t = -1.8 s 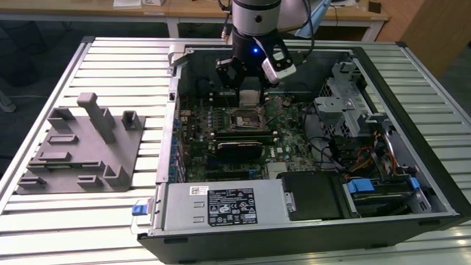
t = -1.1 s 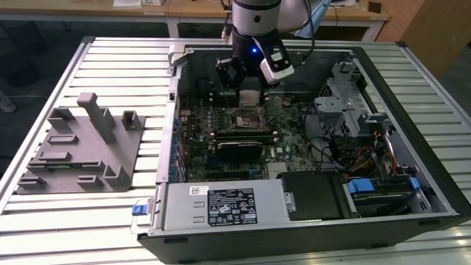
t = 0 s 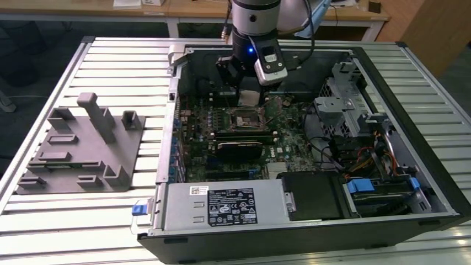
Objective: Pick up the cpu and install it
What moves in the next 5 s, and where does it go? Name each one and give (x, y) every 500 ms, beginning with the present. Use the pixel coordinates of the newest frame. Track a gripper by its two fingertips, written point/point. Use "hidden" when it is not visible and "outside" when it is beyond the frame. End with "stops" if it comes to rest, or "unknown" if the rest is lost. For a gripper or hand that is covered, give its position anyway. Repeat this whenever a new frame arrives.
gripper: (259, 101)/(240, 98) (259, 102)/(240, 98) (259, 103)/(241, 97) (259, 104)/(241, 97) (259, 105)/(242, 97) (258, 106)/(242, 97) (258, 106)/(243, 97) (257, 107)/(243, 97) stops

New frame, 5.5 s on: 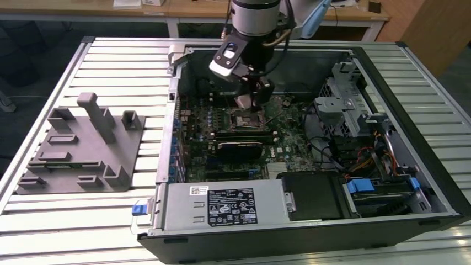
square silver CPU: (247, 101) (247, 101) (247, 101) (247, 103) (246, 104) (246, 105) (246, 107) (246, 107) (246, 109) (247, 111) (247, 113)
gripper: (254, 110)/(246, 97) (253, 111)/(247, 98) (252, 112)/(247, 98) (251, 113)/(247, 99) (251, 114)/(247, 100) (251, 114)/(247, 101) (250, 115)/(247, 102) (250, 117)/(247, 104) (250, 118)/(247, 105) stops

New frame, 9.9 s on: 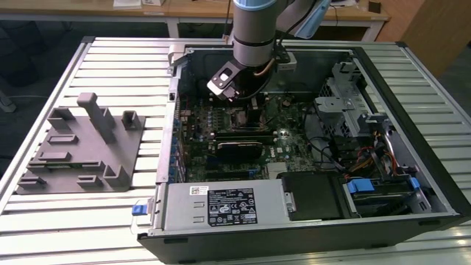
gripper: (249, 126)/(247, 114) (249, 127)/(246, 114) (248, 127)/(246, 114) (249, 127)/(246, 112) (249, 127)/(246, 112) (247, 126)/(245, 112) (247, 126)/(244, 111) (247, 125)/(245, 110) (247, 123)/(245, 108) stops

